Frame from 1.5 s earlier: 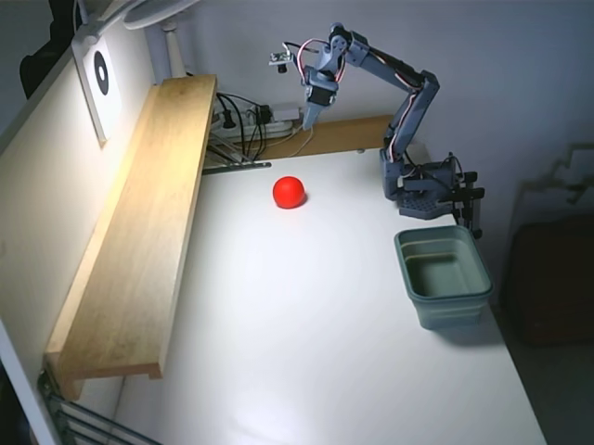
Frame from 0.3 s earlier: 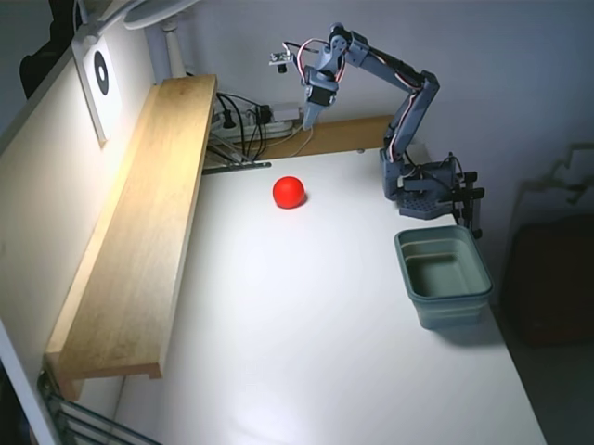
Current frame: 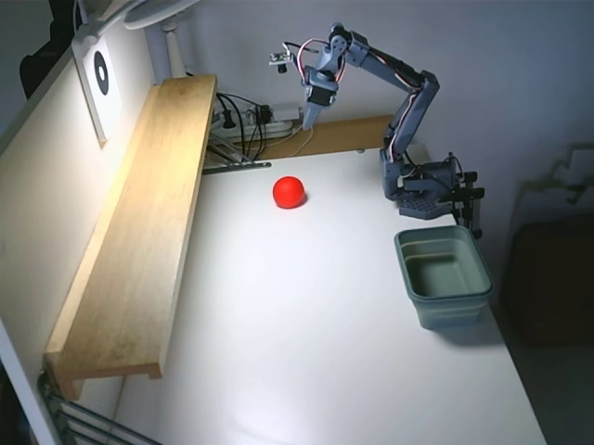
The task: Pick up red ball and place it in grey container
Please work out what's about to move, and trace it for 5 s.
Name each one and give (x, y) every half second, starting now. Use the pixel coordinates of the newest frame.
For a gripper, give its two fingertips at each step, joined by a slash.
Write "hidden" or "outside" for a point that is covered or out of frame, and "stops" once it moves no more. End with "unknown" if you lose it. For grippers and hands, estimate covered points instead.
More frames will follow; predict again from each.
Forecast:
gripper: (303, 130)/(303, 130) (303, 130)/(303, 130) (303, 130)/(302, 147) (305, 123)/(298, 140) (307, 119)/(297, 136) (309, 116)/(296, 133) (302, 122)/(290, 139) (284, 127)/(271, 145) (281, 132)/(268, 149) (284, 145)/(271, 162) (285, 158)/(273, 176)

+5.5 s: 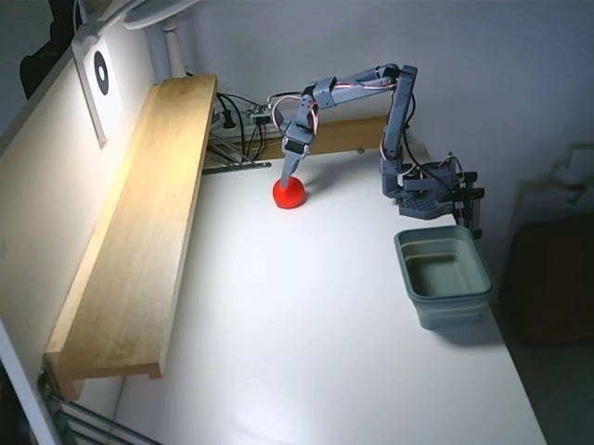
red ball: (289, 192) (288, 193) (287, 193) (287, 192) (288, 192) (289, 182) (282, 159) (278, 135) (275, 123) (276, 148) (303, 172)
gripper: (289, 172)/(277, 190) (291, 182)/(278, 201) (290, 187)/(279, 206) (290, 189)/(282, 201) (290, 189)/(282, 201) (293, 184)/(285, 196) (286, 158)/(278, 170) (282, 134)/(273, 145) (280, 123)/(271, 134) (273, 148)/(275, 161) (292, 174)/(307, 185)

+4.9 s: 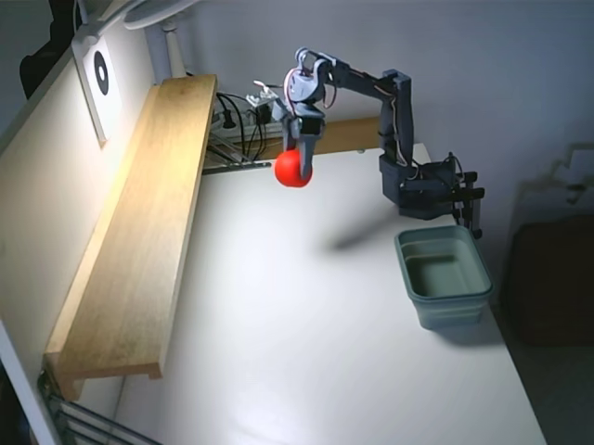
red ball: (293, 168) (343, 187) (414, 195) (441, 199) (445, 214) (432, 282) (439, 290) stops
gripper: (287, 170)/(299, 181) (329, 192)/(355, 200) (397, 203)/(431, 204) (426, 208)/(461, 206) (430, 224)/(465, 222) (429, 221)/(483, 218) (429, 221)/(483, 218) (429, 221)/(482, 218) (406, 220)/(455, 220) (352, 202)/(386, 208) (309, 176)/(323, 183)

